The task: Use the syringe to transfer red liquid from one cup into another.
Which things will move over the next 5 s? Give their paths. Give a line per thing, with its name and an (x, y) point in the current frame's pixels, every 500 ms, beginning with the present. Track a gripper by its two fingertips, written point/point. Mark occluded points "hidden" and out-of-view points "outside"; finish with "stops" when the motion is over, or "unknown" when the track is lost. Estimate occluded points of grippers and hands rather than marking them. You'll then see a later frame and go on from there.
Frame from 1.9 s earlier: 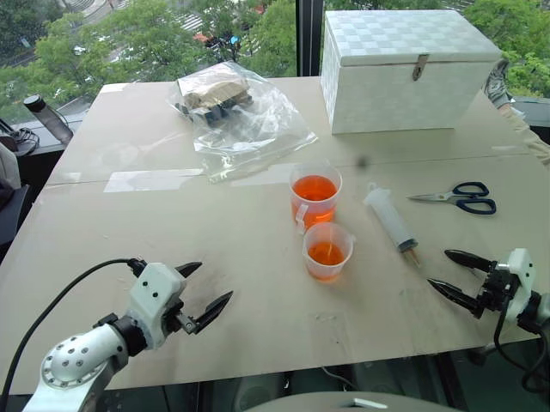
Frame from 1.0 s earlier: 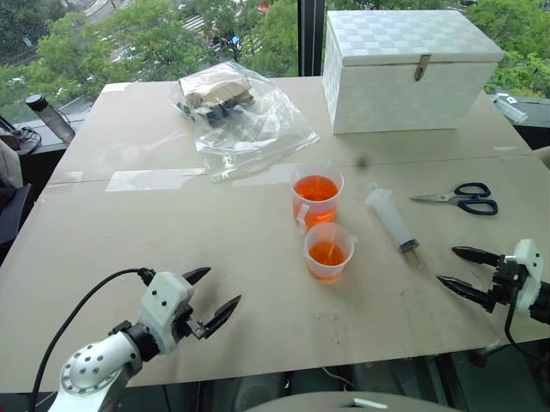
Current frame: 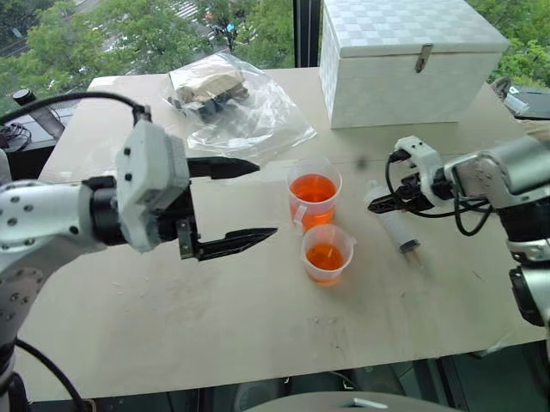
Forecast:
clear plastic syringe: (392, 221) (391, 220) (382, 204) (343, 166) (305, 130) (305, 132) (308, 133) (310, 133) (312, 132) (313, 131) (306, 129)
left gripper: (260, 168)/(278, 229) (273, 175)/(293, 231) (262, 164)/(285, 215) (260, 99)/(287, 147) (260, 40)/(292, 84) (283, 60)/(299, 87) (300, 75)/(304, 87) (305, 75)/(309, 85) (308, 72)/(312, 83) (308, 68)/(313, 79) (306, 57)/(316, 73)
right gripper: (378, 201)/(367, 209) (378, 200)/(366, 210) (374, 180)/(361, 191) (343, 142)/(323, 157) (313, 107)/(285, 127) (312, 110)/(284, 129) (316, 112)/(288, 130) (318, 112)/(291, 128) (319, 114)/(293, 129) (320, 116)/(294, 131) (314, 119)/(287, 134)

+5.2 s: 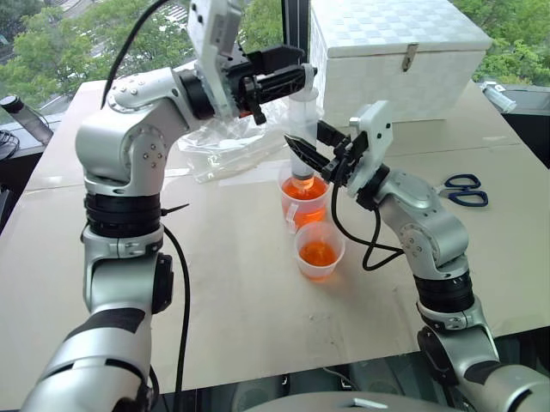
clear plastic syringe: (302, 129) (298, 114) (319, 105) (335, 113) (338, 171) (329, 192) (327, 197) (327, 203) (326, 198) (328, 191) (347, 181)
left gripper: (305, 51)/(317, 70) (261, 12)/(291, 48) (252, 32)/(280, 67) (259, 35)/(285, 70) (294, 54)/(309, 96) (334, 95)/(336, 140) (352, 139)/(352, 151) (345, 149)/(345, 160) (346, 148)/(346, 164) (328, 111)/(332, 140) (272, 64)/(288, 106)
right gripper: (310, 120)/(284, 135) (307, 103)/(278, 119) (328, 94)/(298, 110) (346, 101)/(313, 120) (348, 164)/(317, 191) (339, 181)/(308, 209) (339, 185)/(308, 214) (338, 184)/(308, 212) (336, 179)/(307, 205) (339, 172)/(309, 197) (358, 161)/(328, 183)

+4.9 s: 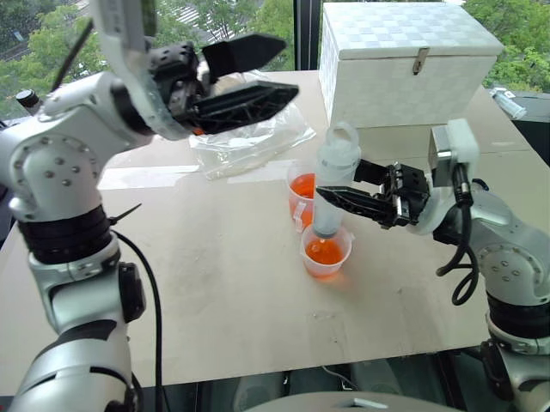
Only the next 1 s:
clear plastic syringe: (333, 183) (400, 173) (386, 213)
left gripper: (287, 44)/(300, 89) (213, 146)/(241, 174) (207, 192)/(239, 217)
right gripper: (347, 164)/(315, 189) (401, 148)/(382, 162) (393, 186)/(367, 197)

